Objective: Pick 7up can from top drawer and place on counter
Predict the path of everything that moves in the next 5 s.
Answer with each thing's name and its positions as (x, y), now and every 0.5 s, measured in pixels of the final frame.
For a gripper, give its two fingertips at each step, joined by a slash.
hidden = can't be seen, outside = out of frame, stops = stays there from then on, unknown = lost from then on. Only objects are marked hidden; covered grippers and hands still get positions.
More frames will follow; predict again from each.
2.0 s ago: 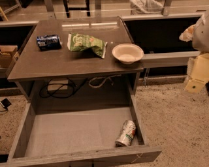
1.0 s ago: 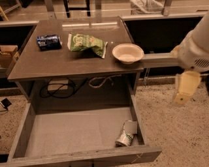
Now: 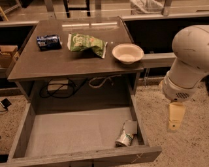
robot gripper with yellow fingers: (160, 86)/(172, 131) (142, 96)/(169, 143) (133, 103)/(169, 150) (129, 108)/(169, 154) (119, 109)/(162, 151) (104, 114)/(147, 146) (96, 117)/(139, 144) (95, 121)/(134, 142) (99, 124)/(127, 138) (99, 124)/(130, 139) (102, 126)/(131, 140)

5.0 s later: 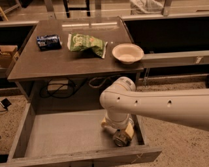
silver 7up can: (124, 132) (116, 132) (106, 129) (87, 117) (68, 109) (57, 102) (55, 92) (54, 76) (54, 66) (53, 56) (55, 54)
robot gripper with yellow fingers: (102, 126)/(131, 140) (101, 130)/(124, 138) (95, 130)/(114, 136) (73, 120)/(95, 125) (54, 113)/(78, 117) (42, 106)/(67, 110) (41, 95)/(65, 99) (41, 79)/(65, 83) (41, 69)/(64, 72) (42, 58)/(63, 62) (38, 53)/(66, 58)

